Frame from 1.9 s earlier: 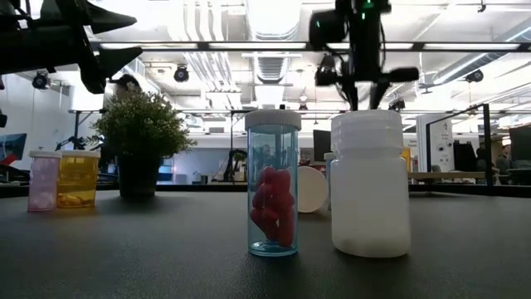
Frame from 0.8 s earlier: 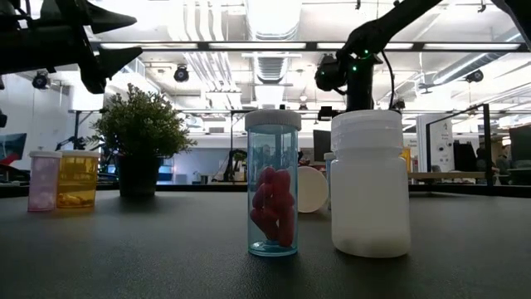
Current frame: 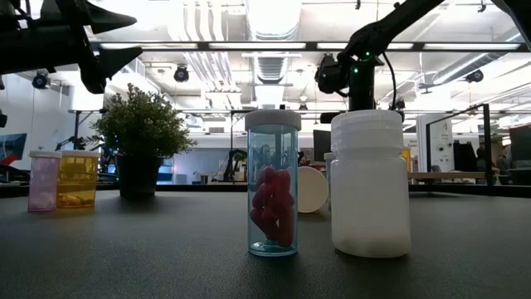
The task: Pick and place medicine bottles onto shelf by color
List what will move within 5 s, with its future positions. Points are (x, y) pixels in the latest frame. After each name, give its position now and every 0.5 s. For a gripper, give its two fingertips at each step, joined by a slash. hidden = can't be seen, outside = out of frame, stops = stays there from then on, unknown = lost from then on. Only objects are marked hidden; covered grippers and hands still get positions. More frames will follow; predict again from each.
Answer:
right gripper: (353, 154)/(368, 154) (353, 154)/(368, 154) (351, 155)/(368, 155) (346, 154)/(371, 154) (344, 144)/(372, 145) (346, 94)/(371, 99) (349, 44)/(371, 53) (350, 14)/(370, 26) outside outside outside

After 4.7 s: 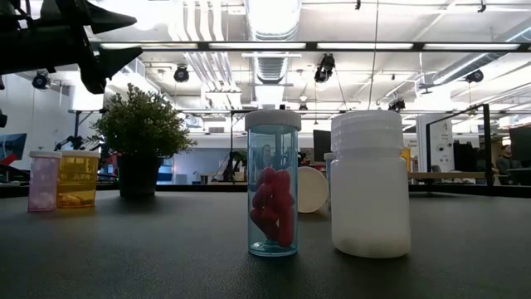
left gripper: (143, 50)/(137, 20) (137, 38)/(125, 9) (130, 26)/(114, 0) (117, 11)/(93, 0) (121, 0)/(95, 0) outside outside outside outside outside outside
right gripper: outside outside outside outside outside outside outside (357, 10)/(365, 12) (365, 16)/(369, 20) stops

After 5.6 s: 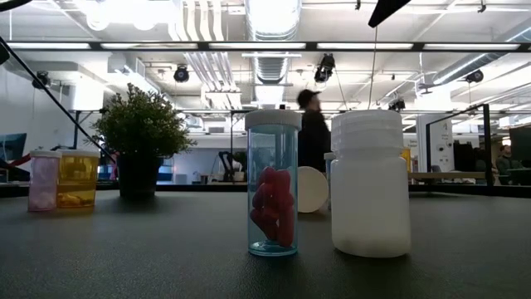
left gripper: outside outside outside outside (263, 123)/(278, 113) (273, 149)/(291, 145) (257, 156)/(279, 153) (246, 157)/(271, 156) (246, 160)/(271, 158) stops
right gripper: (368, 24)/(373, 27) (373, 21)/(377, 25) (378, 14)/(382, 18) (384, 6)/(388, 10) (388, 0)/(392, 3) stops

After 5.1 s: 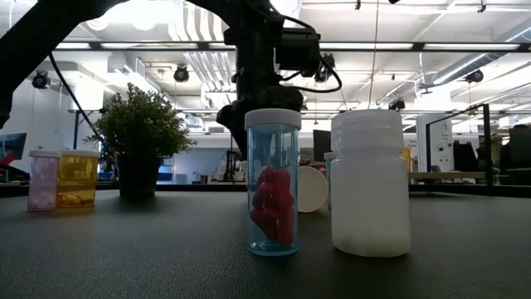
small white bottle: (256, 179) (263, 179) (265, 179) (265, 179) (265, 179) (265, 179) (265, 179) (265, 179) (265, 179) (282, 155) (316, 113)
left gripper: (247, 164)/(273, 162) (256, 164)/(280, 161) (256, 163)/(283, 160) (259, 121)/(281, 115) (244, 49)/(259, 32) outside outside outside outside outside outside
right gripper: (389, 1)/(393, 4) (389, 1)/(393, 4) (389, 1)/(393, 4) (387, 0)/(390, 2) (329, 36)/(339, 51) (309, 72)/(319, 84) (277, 132)/(286, 139) (263, 152)/(273, 158) (262, 166)/(270, 170) (278, 144)/(285, 148) (309, 104)/(319, 109)

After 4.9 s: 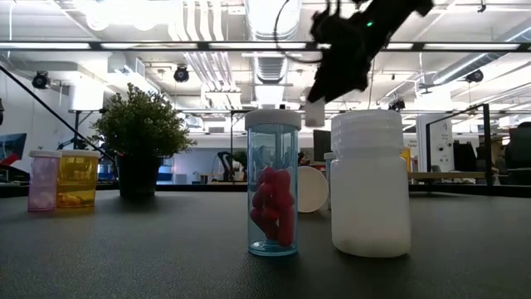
small white bottle: (314, 107) (321, 135) (327, 163) stops
right gripper: (308, 98)/(318, 104) (313, 128)/(326, 131) (318, 158)/(334, 158) (316, 159)/(333, 159) (316, 159)/(334, 159) (317, 147)/(341, 147) (325, 109)/(346, 113) (343, 60)/(354, 73) (357, 75)/(362, 83) (347, 114)/(351, 121) (337, 145)/(344, 152)

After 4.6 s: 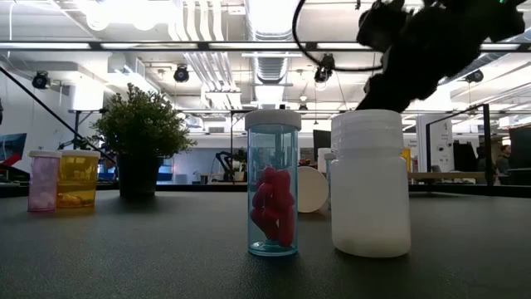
right gripper: (344, 122)/(348, 130) (335, 150)/(344, 158) (335, 156)/(342, 161) (334, 161)/(341, 164) (351, 155)/(360, 159) (368, 150)/(380, 153) (381, 147)/(395, 150) (380, 156)/(394, 158) (381, 161)/(395, 164) stops

